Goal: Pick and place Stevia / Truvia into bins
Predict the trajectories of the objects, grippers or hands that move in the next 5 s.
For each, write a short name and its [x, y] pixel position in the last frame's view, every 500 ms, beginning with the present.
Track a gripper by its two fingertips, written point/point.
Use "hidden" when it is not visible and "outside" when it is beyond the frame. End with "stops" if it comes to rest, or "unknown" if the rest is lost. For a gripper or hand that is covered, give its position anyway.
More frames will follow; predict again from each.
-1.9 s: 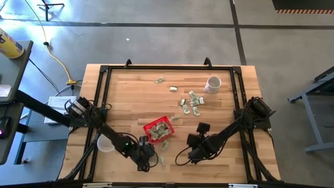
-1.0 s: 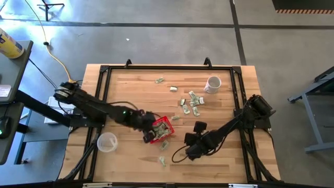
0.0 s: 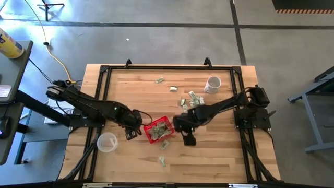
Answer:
red plastic basket: [159, 130] [158, 130] [153, 123] [152, 121] stops
green sweetener packet: [164, 145] [164, 145] [164, 145] [164, 145] [164, 145] [164, 145] hidden hidden hidden [156, 117] [156, 117]
robot's left gripper: [132, 123]/[134, 129] [128, 127]/[130, 129] [133, 131]/[134, 132] [139, 126]/[140, 126] [133, 117]/[133, 118] [136, 140]/[138, 145] [137, 147]/[140, 151] [142, 151]/[144, 155] [151, 161]/[153, 164] [151, 155]/[153, 159] [161, 153]/[159, 161]
robot's right gripper: [183, 138]/[183, 130] [174, 142]/[174, 141] [165, 124]/[165, 124] [177, 128]/[177, 128] [182, 143]/[182, 142] [172, 151]/[168, 141] [166, 151]/[163, 143] [170, 144]/[169, 143] [159, 123]/[159, 120] [165, 126]/[164, 117] [198, 141]/[195, 131]

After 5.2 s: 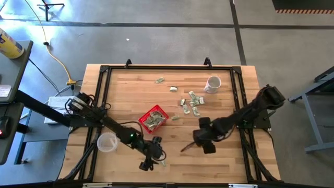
green sweetener packet: [162, 161] hidden hidden hidden [158, 118] stops
green sweetener packet: [175, 118] [175, 118] [175, 118] [175, 118] [175, 118] hidden hidden hidden hidden hidden [169, 127]
robot's left gripper: [162, 156]/[158, 165] [164, 158]/[160, 164] [170, 141]/[169, 142] [152, 117]/[153, 117] [147, 110]/[151, 119] [136, 99]/[140, 108] [129, 82]/[131, 86] [125, 80]/[129, 84] [128, 79]/[131, 83] [133, 83]/[135, 87] [137, 84]/[139, 88]
robot's right gripper: [202, 144]/[201, 132] [202, 142]/[202, 130] [206, 139]/[206, 127] [203, 133]/[205, 122] [180, 123]/[179, 112] [175, 123]/[175, 115] [171, 113]/[171, 112] [175, 121]/[176, 114] [177, 119]/[177, 118] [161, 113]/[161, 113] [160, 112]/[160, 105]

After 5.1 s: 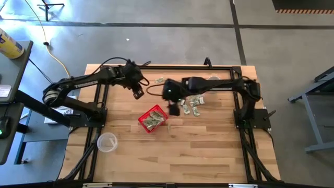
green sweetener packet: [169, 127] hidden hidden hidden hidden [155, 117] [155, 117] [155, 117] hidden hidden hidden
robot's left gripper: [140, 85]/[142, 89] [136, 92]/[139, 95] [136, 89]/[139, 93] [137, 89]/[138, 93] [136, 86]/[138, 90] [150, 75]/[153, 79] [153, 74]/[158, 80] [158, 77]/[160, 80] [157, 87]/[157, 87] [163, 99]/[163, 99] [156, 118]/[156, 119]
robot's right gripper: [166, 109]/[166, 100] [169, 128]/[173, 120] [165, 130]/[172, 124] [168, 127]/[168, 126] [153, 116]/[153, 115] [171, 111]/[176, 98] [184, 105]/[188, 93] [185, 100]/[191, 88] [182, 108]/[188, 96] [187, 126]/[194, 116] [189, 117]/[197, 111]

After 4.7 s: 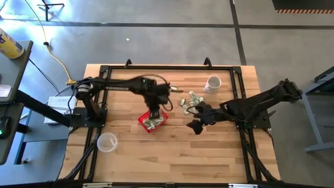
folded sweetener packet: [174, 89] [174, 89] [174, 89] [174, 89] hidden hidden hidden [159, 115] stops
robot's left gripper: [157, 111]/[157, 111] [153, 113]/[154, 116] [150, 101]/[153, 108] [141, 95]/[144, 100] [140, 90]/[142, 93] [141, 93]/[142, 97] [126, 93]/[128, 96] [133, 102]/[135, 106] [138, 97]/[140, 102] [138, 97]/[140, 101] [128, 99]/[131, 102]
robot's right gripper: [186, 125]/[192, 118] [182, 107]/[190, 103] [180, 97]/[185, 88] [173, 92]/[177, 84] [174, 91]/[176, 88] [166, 103]/[166, 103] [159, 115]/[159, 110] [181, 115]/[183, 105] [176, 106]/[184, 102] [182, 103]/[183, 103] [158, 114]/[158, 112]

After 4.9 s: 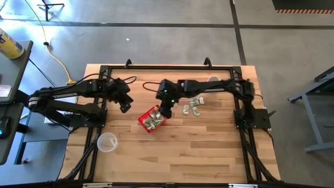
green sweetener packet: [186, 109] [186, 109] [186, 109] hidden hidden hidden [156, 116] stops
green sweetener packet: [196, 111] [196, 111] [196, 111] [196, 111] [196, 111] [196, 111] [196, 111] [196, 111] hidden [158, 116] [158, 116]
robot's left gripper: [129, 99]/[131, 102] [130, 103]/[133, 106] [132, 99]/[135, 103] [132, 98]/[134, 102] [136, 101]/[138, 105] [137, 106]/[138, 110] [137, 104]/[139, 109] [137, 103]/[139, 107] stops
robot's right gripper: [158, 111]/[158, 110] [167, 113]/[169, 104] [179, 110]/[188, 106] [184, 112]/[184, 112] [157, 111]/[157, 110] [155, 114]/[157, 109] [194, 115]/[200, 110] [192, 115]/[196, 112] [161, 109]/[161, 109] [169, 105]/[171, 98] [190, 96]/[195, 90]

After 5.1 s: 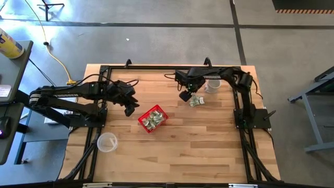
green sweetener packet: [193, 95] hidden hidden [157, 114] [157, 114] [157, 114] hidden hidden hidden hidden hidden
green sweetener packet: [195, 99] [182, 105] [174, 112] [172, 114] [172, 114] hidden hidden hidden hidden hidden hidden
robot's left gripper: [138, 102]/[139, 106] [138, 100]/[140, 104] [138, 100]/[140, 104] [138, 100]/[140, 104] [150, 97]/[152, 101] [167, 103]/[169, 107] [171, 113]/[173, 117] [173, 111]/[173, 111] [156, 112]/[156, 112] [147, 116]/[149, 118] [138, 97]/[141, 99]
robot's right gripper: [190, 96]/[195, 91] [183, 101]/[184, 101] [157, 114]/[157, 113] [170, 110]/[171, 102] [194, 112]/[197, 104] [199, 110]/[205, 104] [201, 112]/[207, 105] [203, 111]/[208, 104] [202, 112]/[207, 105] [196, 114]/[194, 106] [194, 108]/[192, 101]

